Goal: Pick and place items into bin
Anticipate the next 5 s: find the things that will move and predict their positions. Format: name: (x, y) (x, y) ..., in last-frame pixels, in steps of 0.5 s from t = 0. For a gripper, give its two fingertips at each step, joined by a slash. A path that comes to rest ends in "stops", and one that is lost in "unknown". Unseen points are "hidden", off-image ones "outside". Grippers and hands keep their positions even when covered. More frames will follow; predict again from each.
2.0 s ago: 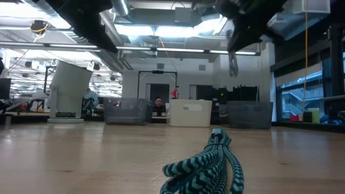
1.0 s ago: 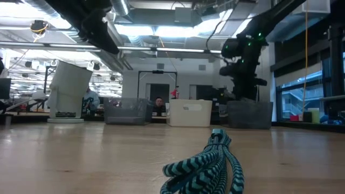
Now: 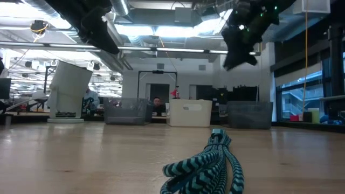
flat white box: hidden hidden hidden hidden hidden hidden (42, 131) (71, 129) (101, 128) stops
robot's left gripper: (116, 53)/(118, 52) (114, 52)/(114, 50) (50, 56)/(49, 55) outside outside outside (58, 131)/(58, 131) (111, 121)/(112, 121) (102, 107)/(102, 107) (81, 110)/(81, 110) (91, 115)/(91, 115)
robot's right gripper: (224, 69)/(227, 72) (201, 48)/(201, 49) (203, 59)/(203, 59) (188, 70)/(188, 71) (187, 71)/(187, 72) (185, 70)/(186, 70) (187, 78)/(187, 79) (190, 89)/(190, 90) (171, 109)/(173, 114) (150, 104)/(153, 111) (149, 122)/(152, 127)

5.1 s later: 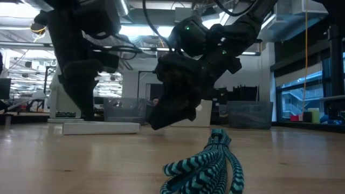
flat white box: (101, 128) (104, 129) (105, 129) (105, 129) (105, 129) (106, 129) stops
robot's left gripper: (91, 118)/(91, 118) (87, 128)/(87, 128) (95, 117)/(95, 117) (92, 118)/(92, 118) (92, 117)/(92, 117) (92, 123)/(92, 123) (92, 124)/(92, 124) (92, 124)/(92, 124) (95, 124)/(95, 124) (96, 124)/(96, 124) (99, 114)/(99, 114)
robot's right gripper: (149, 123)/(152, 128) (153, 124)/(157, 132) (165, 130)/(169, 138) (159, 104)/(164, 111) (154, 105)/(160, 111) (154, 105)/(160, 111) (142, 121)/(152, 130) (134, 115)/(148, 130) (135, 115)/(149, 129) (129, 116)/(142, 131) (128, 115)/(141, 131)

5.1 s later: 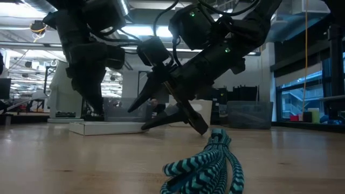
flat white box: (108, 128) (108, 128) (112, 122) (109, 113) (109, 114) (114, 119) (117, 120) (117, 118) (150, 83) (167, 55) (148, 64)
robot's left gripper: (100, 112)/(100, 112) (95, 118)/(95, 118) (98, 123)/(98, 123) (98, 125)/(98, 125) (95, 126)/(95, 126) (96, 126)/(96, 126) (106, 122)/(106, 122) (114, 101)/(114, 101) (115, 48)/(115, 48) (121, 58)/(121, 58) (116, 81)/(116, 81)
robot's right gripper: (128, 113)/(141, 129) (130, 114)/(143, 129) (130, 112)/(143, 128) (129, 109)/(141, 126) (124, 100)/(135, 117) (128, 103)/(140, 119) (131, 113)/(137, 121) (131, 112)/(133, 115) (154, 80)/(156, 83) (179, 51)/(180, 53) (148, 53)/(149, 55)

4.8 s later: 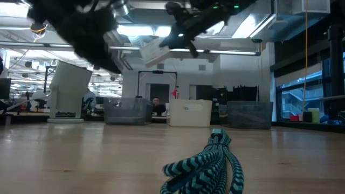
flat white box: (156, 52) (135, 82) hidden hidden hidden hidden hidden hidden hidden hidden hidden
robot's left gripper: (121, 71)/(121, 71) (115, 72)/(115, 72) (111, 67)/(110, 67) (109, 68)/(109, 68) (106, 70)/(106, 70) (109, 73)/(109, 73) (110, 73)/(110, 73) (111, 74)/(111, 74) (108, 74)/(108, 74) (92, 29)/(92, 29) (78, 30)/(78, 30)
robot's right gripper: (162, 47)/(163, 49) (137, 73)/(138, 74) (133, 86)/(136, 88) (133, 85)/(140, 91) (138, 78)/(146, 87) (171, 57)/(178, 60) (212, 67)/(218, 71) (227, 70)/(236, 76) (214, 41)/(214, 42) (222, 4)/(223, 5) (244, 33)/(245, 33)

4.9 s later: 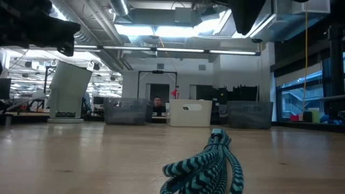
teal and black braided cable: (209, 168) (209, 168) (213, 167) (241, 159) (306, 143) (302, 141) (263, 76) (248, 78) (241, 91) (245, 108) hidden
robot's left gripper: (80, 27)/(80, 27) (75, 37)/(75, 36) (75, 36)/(75, 36) (75, 36)/(75, 36) (75, 36)/(75, 36) (75, 36)/(75, 36) (83, 41)/(82, 41) stops
robot's right gripper: (244, 30)/(245, 30) (230, 52)/(245, 55) (207, 128)/(254, 142) (266, 158)/(286, 160) (280, 152)/(285, 151) (264, 140)/(268, 139) (244, 77)/(246, 77) (223, 48)/(224, 48) (226, 88)/(227, 88) (232, 108)/(235, 108) (232, 89)/(237, 90)

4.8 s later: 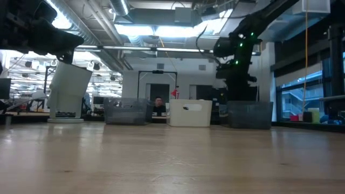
robot's right gripper: (230, 103)/(235, 103) (231, 71)/(232, 72) (240, 49)/(240, 49) (256, 46)/(256, 46) (264, 42)/(264, 42) (274, 35)/(274, 35) (285, 44)/(285, 44) stops

